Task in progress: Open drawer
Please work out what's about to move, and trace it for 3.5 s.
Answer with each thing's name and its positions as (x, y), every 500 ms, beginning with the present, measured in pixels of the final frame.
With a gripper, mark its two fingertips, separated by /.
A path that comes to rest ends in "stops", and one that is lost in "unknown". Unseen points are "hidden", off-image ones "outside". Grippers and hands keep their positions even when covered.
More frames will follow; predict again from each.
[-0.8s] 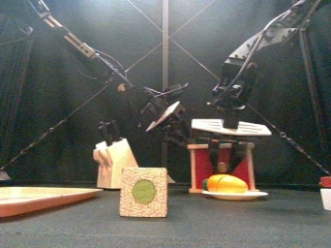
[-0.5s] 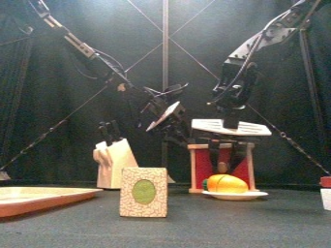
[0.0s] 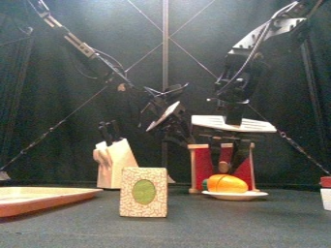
red drawer with wooden knob: (223, 168) (223, 168) (224, 167) (229, 166) (233, 166) (226, 167) stops
orange toy fruit: (225, 184) (225, 183) (221, 184) (218, 184) stops
right gripper: (217, 172)/(232, 172) (216, 172)/(232, 173) (215, 172)/(232, 173) (221, 172)/(237, 173) (224, 173)/(241, 174) (217, 172)/(234, 174) (218, 173)/(234, 176) (208, 172)/(235, 175)

